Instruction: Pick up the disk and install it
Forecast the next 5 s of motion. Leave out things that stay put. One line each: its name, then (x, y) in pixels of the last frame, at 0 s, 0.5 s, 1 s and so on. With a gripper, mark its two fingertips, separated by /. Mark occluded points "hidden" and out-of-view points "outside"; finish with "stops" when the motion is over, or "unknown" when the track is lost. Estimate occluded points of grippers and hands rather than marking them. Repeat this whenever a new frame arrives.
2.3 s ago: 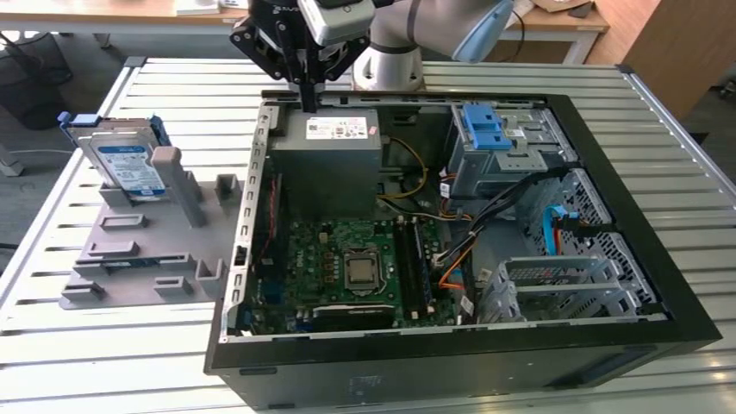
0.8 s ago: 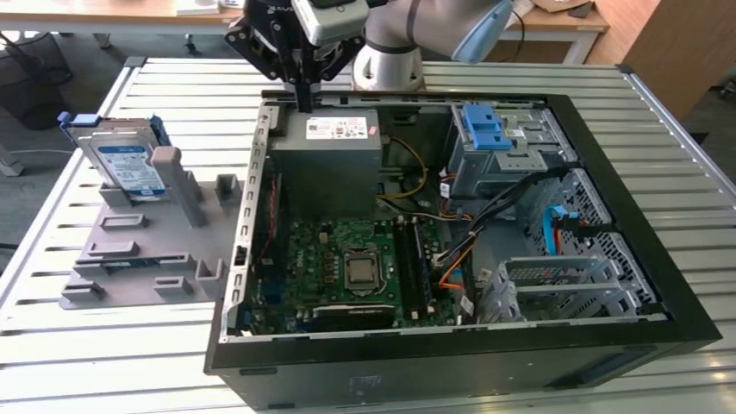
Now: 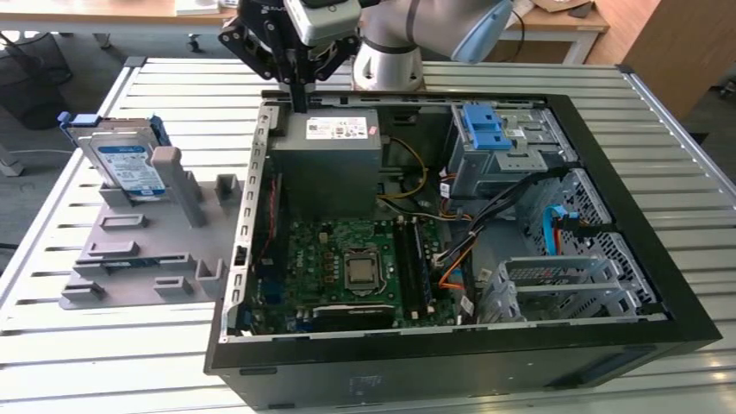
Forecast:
gripper: (306, 111)/(306, 111) (303, 111)/(302, 111) (300, 111)/(299, 111) (297, 111)/(296, 111) (294, 111)/(293, 111) (291, 111)/(291, 111) (288, 111)/(288, 111) (285, 111)/(285, 111) (282, 112)/(281, 112) stops

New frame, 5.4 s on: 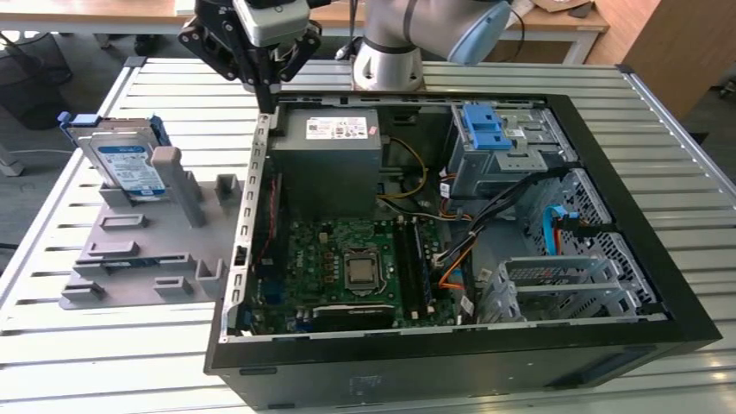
gripper: (274, 112)/(274, 112) (271, 113)/(271, 113) (268, 114)/(267, 114) (262, 114)/(262, 114) (250, 111)/(249, 111) (235, 109)/(235, 109) (223, 108)/(223, 108) (217, 108)/(217, 108) stops

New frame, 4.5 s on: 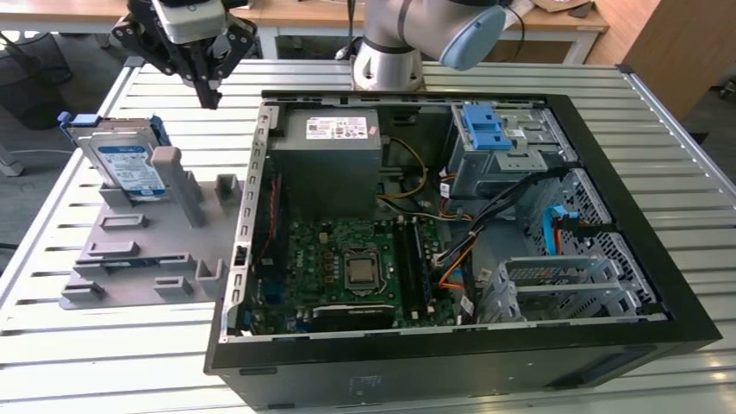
gripper: (217, 108)/(216, 108) (214, 108)/(214, 108) (208, 108)/(208, 108) (198, 107)/(197, 107) (188, 105)/(188, 105) (179, 104)/(178, 104) (167, 103)/(166, 103) (157, 102)/(156, 102) (147, 101)/(147, 101) (137, 100)/(137, 100) (127, 99)/(126, 99)

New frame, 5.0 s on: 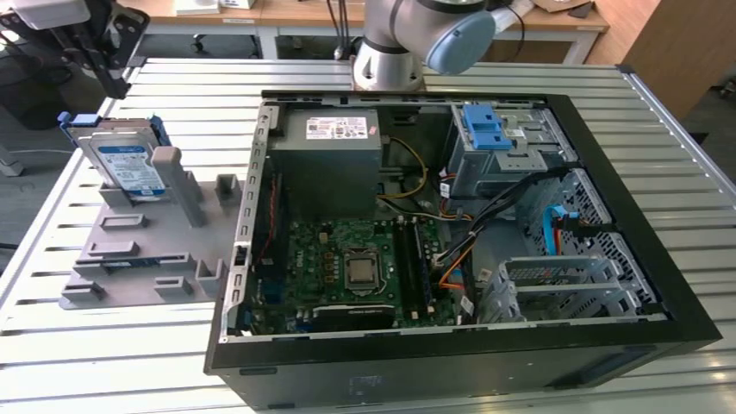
gripper: (127, 99)/(126, 99) (118, 100)/(117, 100) (111, 100)/(110, 100) (100, 100)/(99, 100) (90, 100)/(89, 100) (82, 100)/(81, 100) stops

